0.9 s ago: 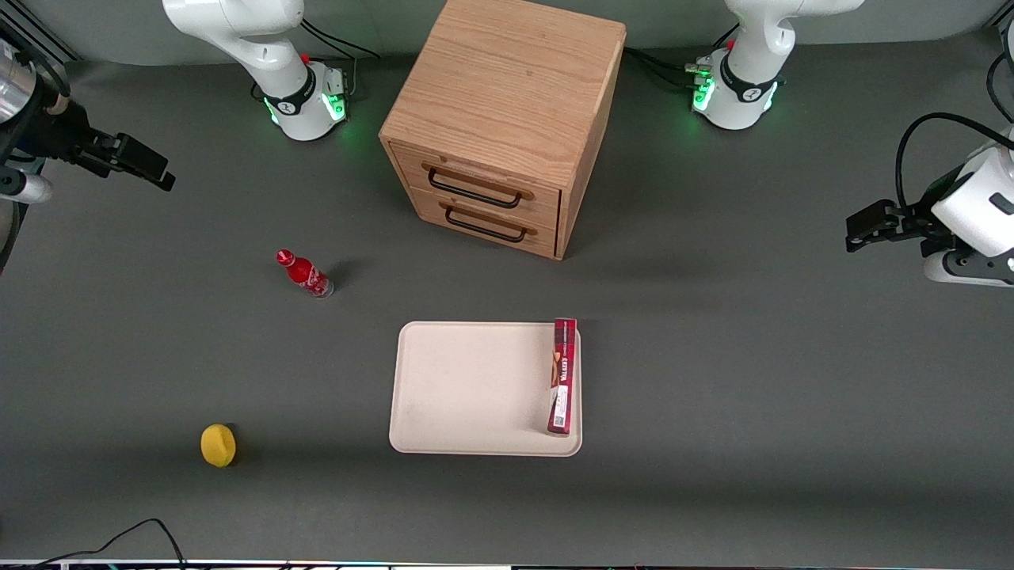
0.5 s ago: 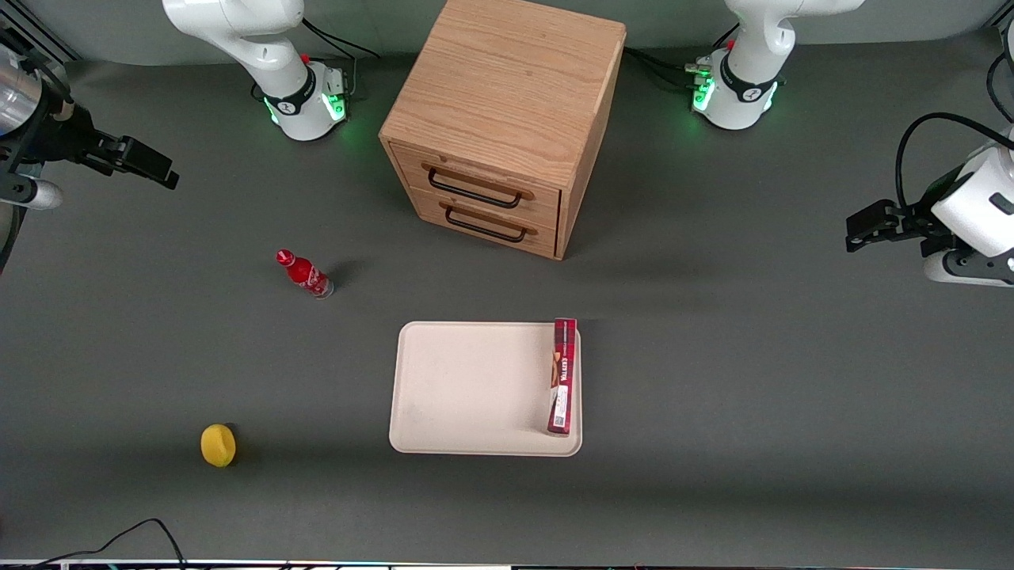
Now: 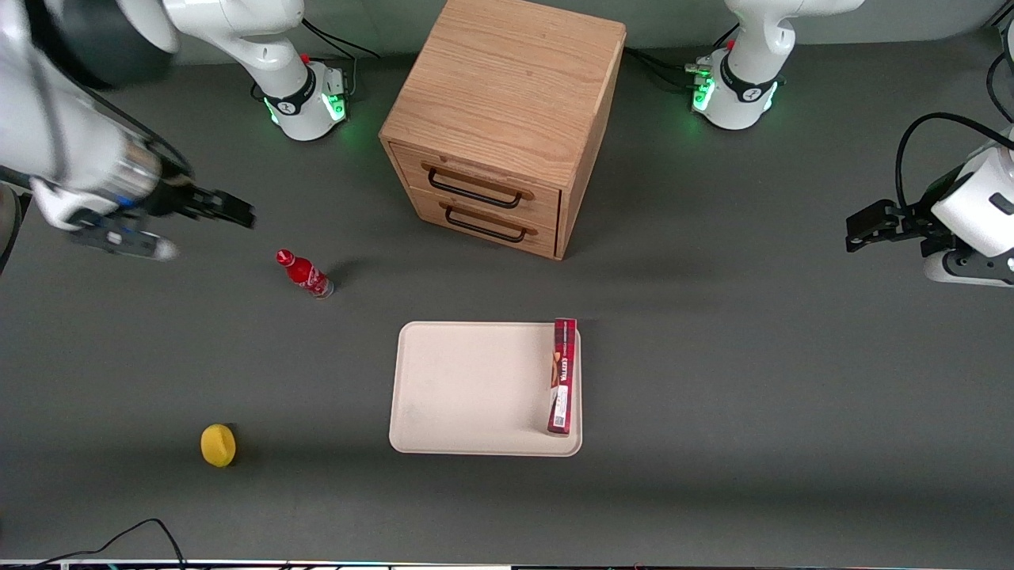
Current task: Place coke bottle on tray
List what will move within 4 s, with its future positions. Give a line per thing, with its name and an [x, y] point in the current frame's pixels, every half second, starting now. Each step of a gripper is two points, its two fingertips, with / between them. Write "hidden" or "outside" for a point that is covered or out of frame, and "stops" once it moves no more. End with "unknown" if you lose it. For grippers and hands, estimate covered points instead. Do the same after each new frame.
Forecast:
red coke bottle: [307, 275] [307, 275] [307, 275] [288, 264] [218, 225] [290, 293] [355, 364] [407, 421] [407, 421]
gripper: [201, 214]/[251, 222] [263, 257]/[307, 263] [281, 263]/[308, 266] [277, 259]/[292, 261] [178, 211]/[199, 213] [259, 287]/[276, 294] [368, 389]/[381, 400] [378, 406]/[398, 425] [288, 325]/[339, 354]

